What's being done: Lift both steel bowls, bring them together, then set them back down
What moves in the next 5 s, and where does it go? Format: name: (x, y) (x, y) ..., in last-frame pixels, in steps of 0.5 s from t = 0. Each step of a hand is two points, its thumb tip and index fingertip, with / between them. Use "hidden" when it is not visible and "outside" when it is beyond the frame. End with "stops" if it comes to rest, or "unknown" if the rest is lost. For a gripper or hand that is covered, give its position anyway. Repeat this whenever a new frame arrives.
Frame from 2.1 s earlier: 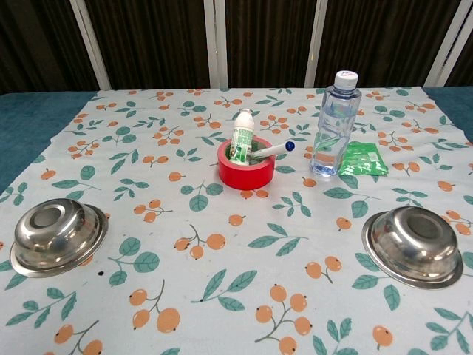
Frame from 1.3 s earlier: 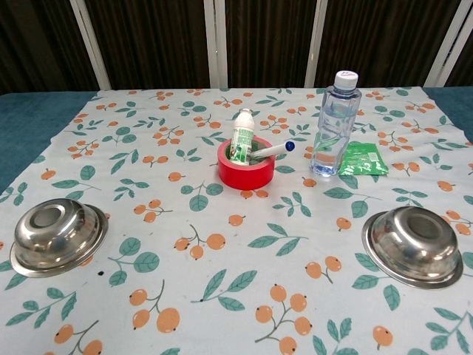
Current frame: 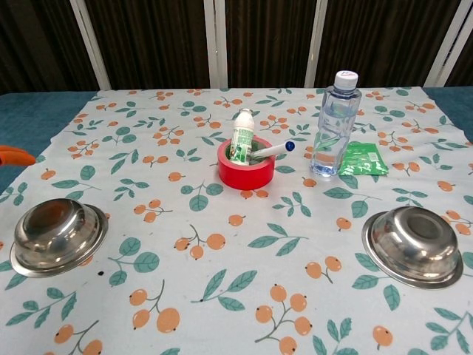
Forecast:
steel bowl: (58, 237) (58, 237) (59, 237) (59, 236) (57, 234) (49, 215) (32, 175) (0, 122) (0, 101) (0, 81) (0, 67)
left robot hand: (0, 240)/(35, 160) (34, 265)/(92, 183) (49, 270)/(106, 190) (50, 270)/(106, 192) (48, 268)/(100, 198) (41, 251)/(90, 185) (27, 212)/(71, 144) (0, 155)/(28, 89) outside outside outside

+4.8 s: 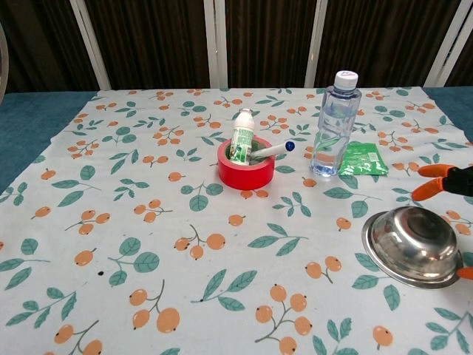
steel bowl: (0, 69) (0, 64) (0, 61) (0, 62) (0, 64) (0, 61) (0, 60) (0, 72) (0, 77) (7, 65) (42, 52)
steel bowl: (412, 248) (412, 248) (412, 250) (410, 251) (408, 250) (407, 250) (403, 250) (404, 199) (414, 89) (415, 7) (373, 12)
right robot hand: (457, 273)/(412, 197) (435, 274)/(386, 185) (428, 279)/(383, 194) (423, 280)/(380, 201) (420, 281)/(379, 205) (419, 283)/(378, 208) (417, 282)/(376, 208) (415, 228)/(384, 155) (425, 111)/(416, 43) (455, 0)/(432, 0) (400, 3)/(384, 0)

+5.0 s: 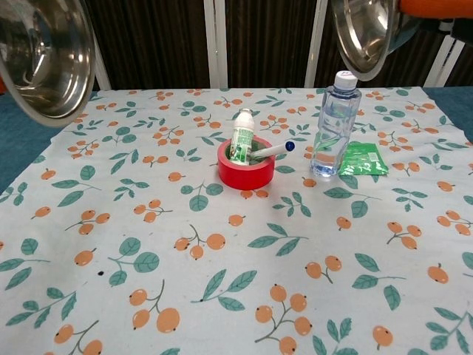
steel bowl: (42, 52) (111, 65) (135, 47) (172, 44) (197, 54) (192, 46) (154, 34) (158, 47) (188, 67) (191, 68) (111, 3)
steel bowl: (373, 12) (352, 13) (333, 21) (302, 33) (271, 41) (245, 64) (307, 31) (291, 38) (245, 71) (242, 49) (331, 37)
left robot hand: (21, 83)/(38, 0) (101, 109)/(109, 0) (132, 90)/(129, 0) (176, 95)/(169, 0) (206, 107)/(189, 0) (211, 92)/(186, 0) (167, 86)/(145, 0) (170, 101)/(149, 0) (202, 121)/(185, 0) (209, 123)/(188, 1) (120, 41)/(98, 0)
right robot hand: (400, 3)/(384, 0) (373, 9)/(362, 0) (346, 21)/(344, 0) (307, 38)/(307, 0) (271, 47)/(273, 0) (250, 82)/(253, 10) (314, 31)/(314, 0) (299, 44)/(299, 0) (253, 89)/(251, 18) (249, 53)/(246, 0) (337, 44)/(333, 0)

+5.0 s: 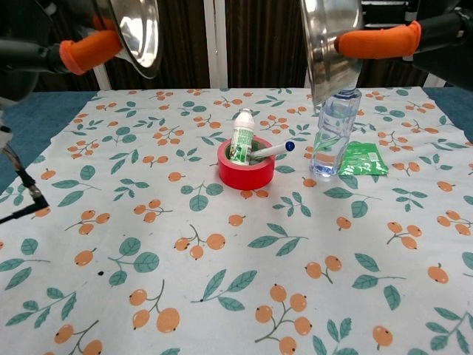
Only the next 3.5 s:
steel bowl: (111, 3) (105, 70) (90, 139) (86, 189) (102, 215) (119, 231) stops
steel bowl: (331, 37) (375, 83) (412, 146) (420, 203) (414, 218) (406, 226) (398, 234) (398, 234)
left robot hand: (120, 41)/(98, 0) (105, 112)/(123, 33) (78, 178)/(124, 99) (72, 222)/(124, 158) (87, 245)/(140, 182) (101, 256)/(158, 184) (106, 245)/(167, 163) (0, 155)/(30, 81)
right robot hand: (337, 44)/(333, 0) (396, 106)/(358, 35) (445, 173)/(381, 103) (455, 227)/(384, 168) (447, 240)/(380, 186) (441, 245)/(374, 189) (453, 250)/(372, 179) (472, 137)/(450, 70)

